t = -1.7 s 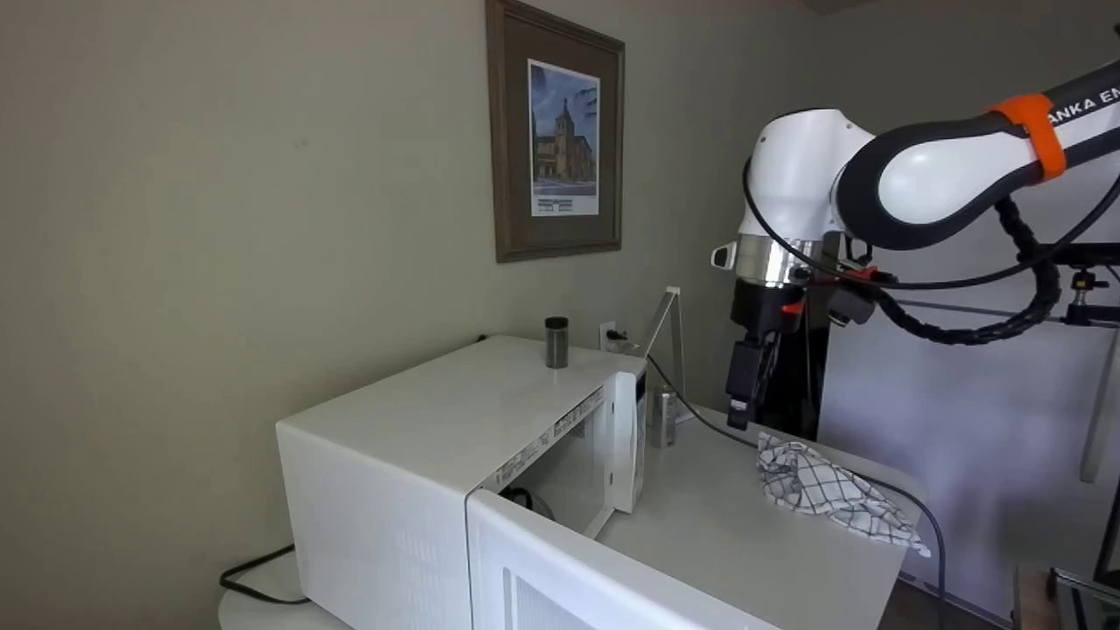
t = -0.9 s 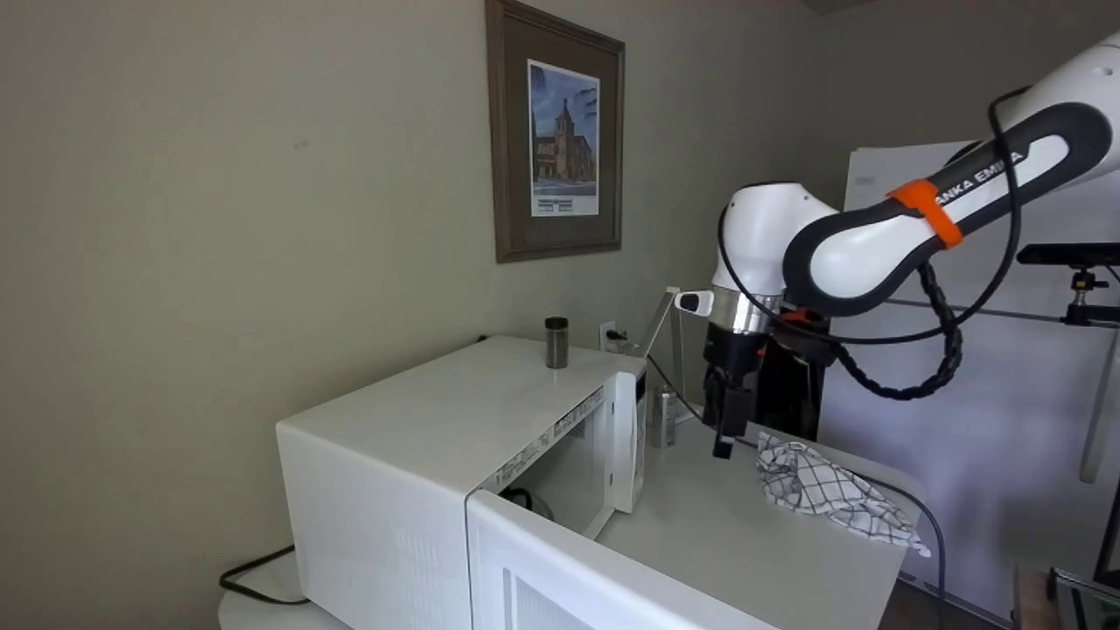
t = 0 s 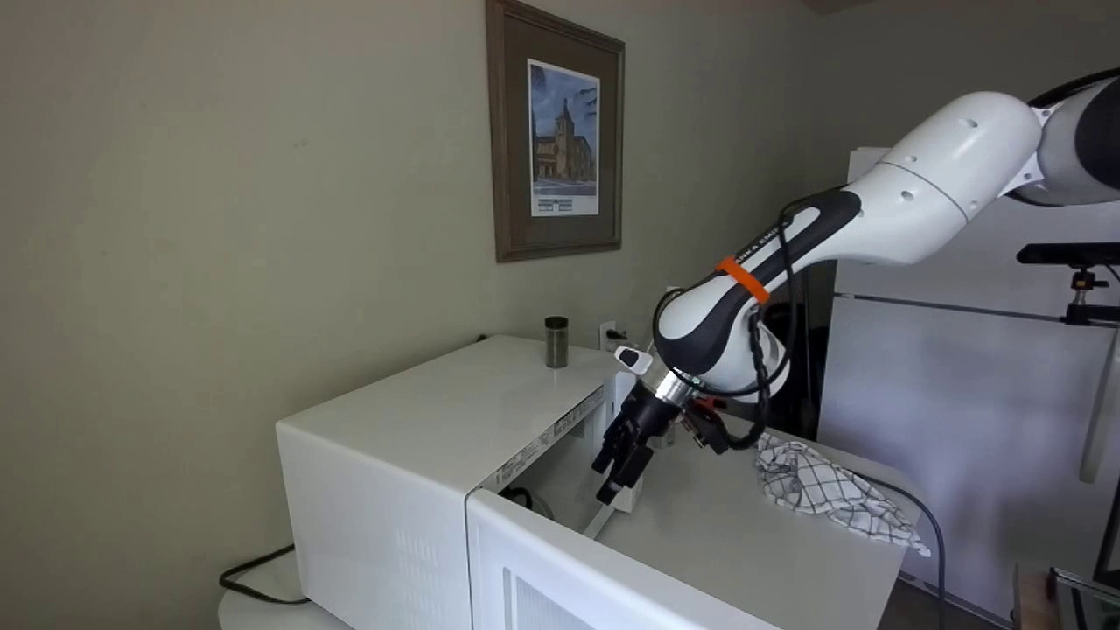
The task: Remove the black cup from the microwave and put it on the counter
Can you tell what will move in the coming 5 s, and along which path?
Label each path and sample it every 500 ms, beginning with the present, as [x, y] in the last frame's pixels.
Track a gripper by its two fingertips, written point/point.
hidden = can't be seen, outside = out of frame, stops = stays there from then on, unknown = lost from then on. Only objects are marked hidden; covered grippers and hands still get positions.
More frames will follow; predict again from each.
gripper: [597, 472]/[604, 501] [594, 486]/[601, 514] [591, 484]/[597, 511] [574, 475]/[568, 501] [553, 467]/[546, 494] [554, 474]/[548, 502] [552, 488]/[540, 512] [547, 490]/[534, 516] [548, 494]/[536, 521] [541, 486]/[528, 512] [533, 484]/[522, 512]

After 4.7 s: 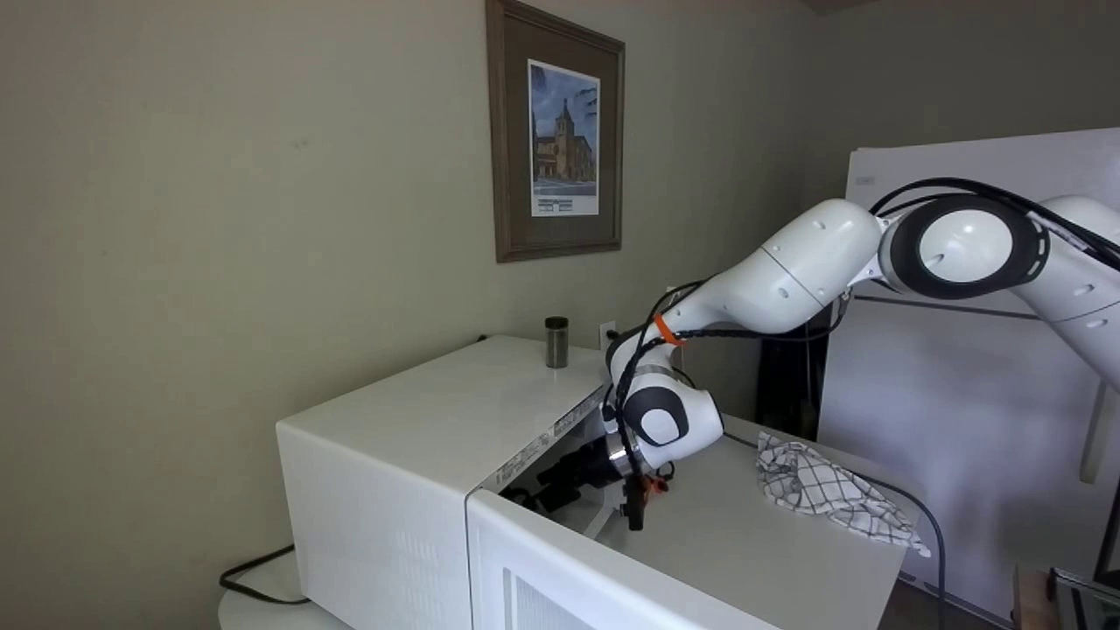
black cup with green interior: [487, 508] [487, 508] [487, 508] [487, 510] [489, 511] [494, 511] [507, 513] [521, 516] [536, 519] [552, 527] [569, 535]
gripper: [537, 482]/[525, 508] [528, 489]/[519, 513] [519, 502]/[517, 511] [516, 507]/[515, 513] [517, 508]/[516, 514] [517, 504]/[516, 510] [522, 502]/[521, 507] [525, 499]/[525, 504] [529, 495]/[529, 500] [535, 503]/[536, 508] [550, 516]/[552, 521]

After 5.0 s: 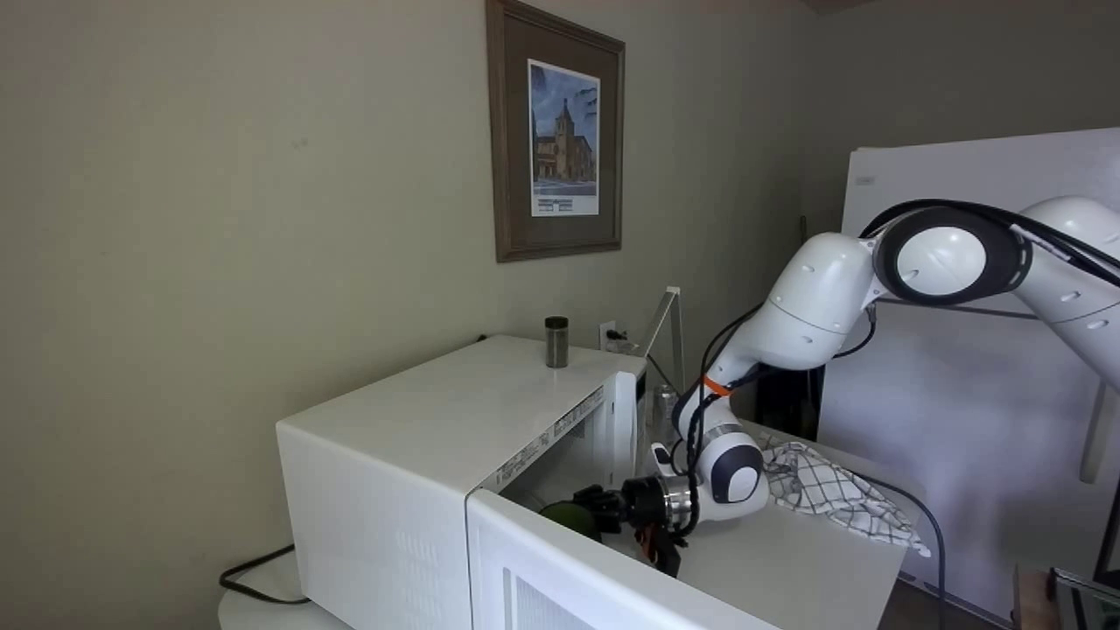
black cup with green interior: [569, 535] [608, 542] [653, 532] [723, 483] [740, 457] [753, 442] [766, 429] [771, 416] [740, 417] [716, 438] [714, 443]
gripper: [550, 516]/[552, 521] [588, 521]/[590, 525] [638, 507]/[639, 510] [717, 462]/[716, 464] [742, 434]/[740, 435] [743, 435]/[741, 436] [773, 413]/[770, 414] [781, 399]/[778, 401] [749, 396]/[746, 399] [721, 418]/[719, 421] [720, 421]/[718, 424]

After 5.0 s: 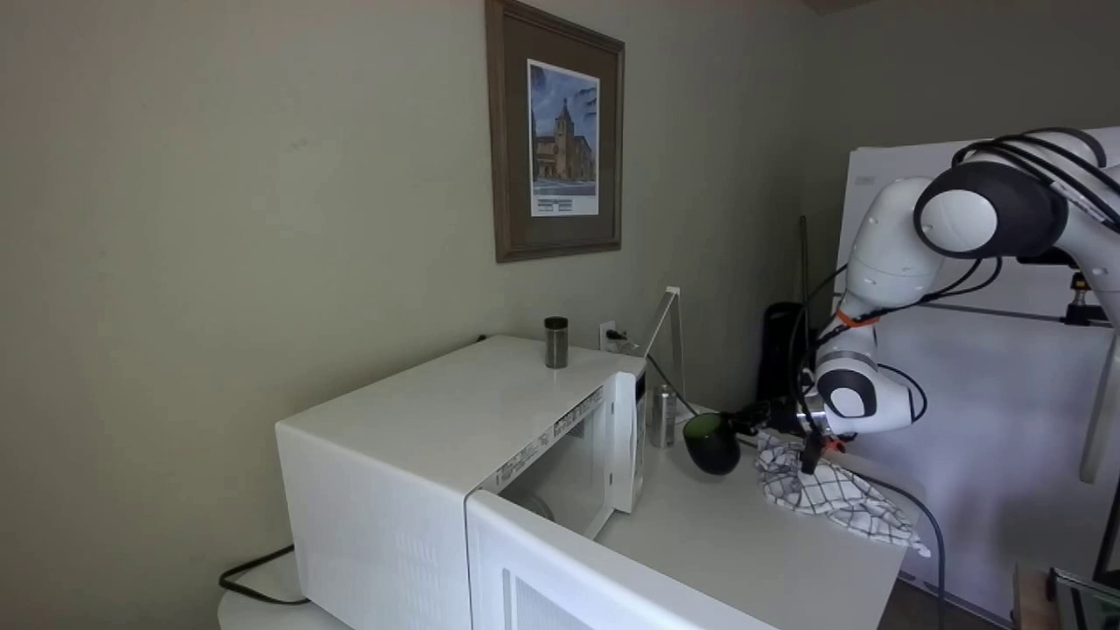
black cup with green interior: [714, 443] [696, 451] [687, 464] [683, 464] [682, 463] [686, 460] [688, 459] [688, 459] [688, 461] [688, 468] [686, 472]
gripper: [720, 421]/[718, 424] [701, 427]/[699, 430] [688, 441]/[687, 444] [687, 436]/[683, 443] [694, 429]/[686, 443] [692, 422]/[686, 438] [691, 415]/[687, 432] [691, 418]/[688, 432] [685, 433]/[684, 437] [682, 445]/[682, 448] [683, 442]/[682, 448]

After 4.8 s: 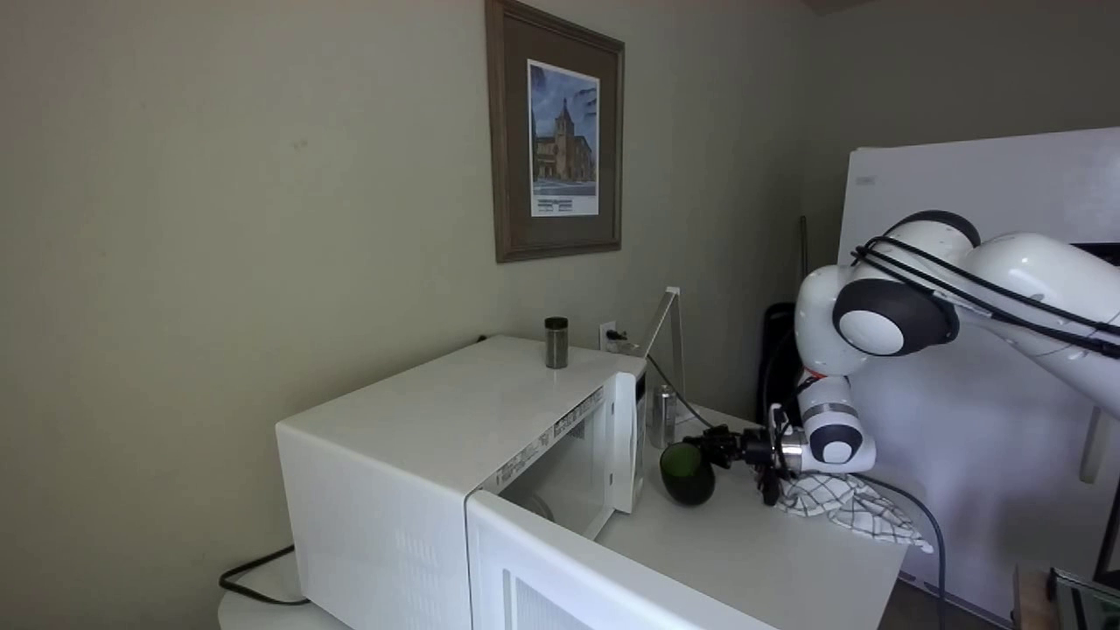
gripper: [682, 444]/[682, 448] [687, 436]/[686, 451] [697, 429]/[696, 452] [704, 434]/[705, 460] [710, 443]/[712, 470] [723, 428]/[725, 455] [733, 414]/[738, 438] [737, 400]/[737, 423] [731, 411]/[729, 432] [731, 409]/[728, 429] [725, 427]/[712, 437]

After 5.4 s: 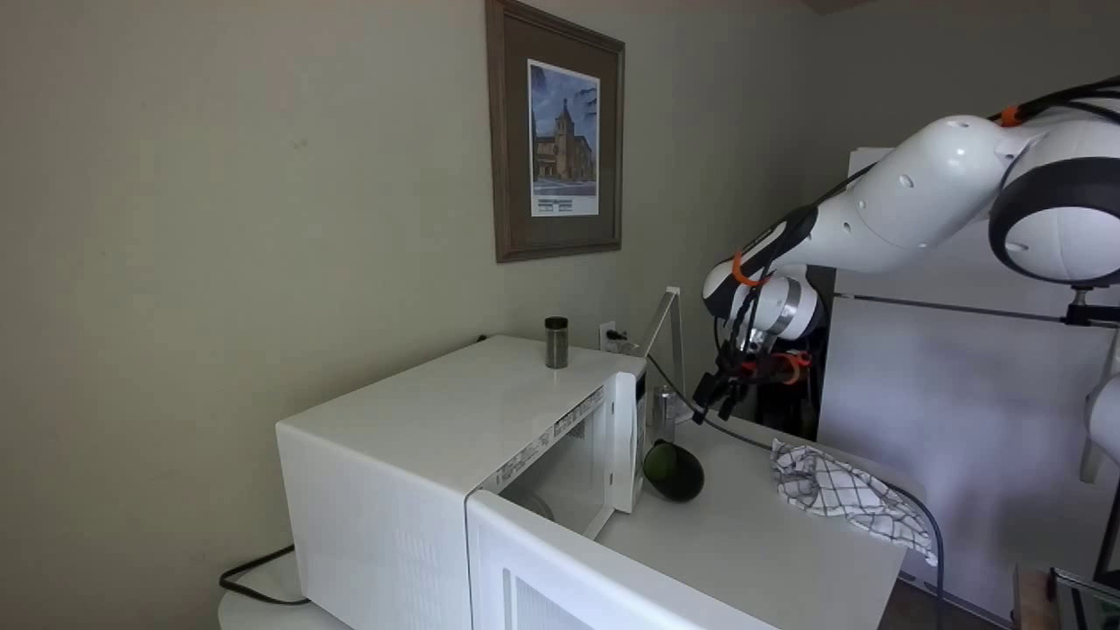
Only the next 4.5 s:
black cup with green interior: [674, 471] [674, 471] [674, 471] [675, 471] [675, 469] [677, 462] [688, 464] [704, 464] [720, 464] [733, 464]
gripper: [722, 420]/[698, 425] [715, 415]/[682, 421] [714, 426]/[681, 440] [702, 433]/[672, 448] [702, 444]/[680, 454] [704, 447]/[699, 448] [713, 449]/[710, 449] [736, 447]/[733, 447] [758, 439]/[752, 441] [757, 414]/[733, 421]

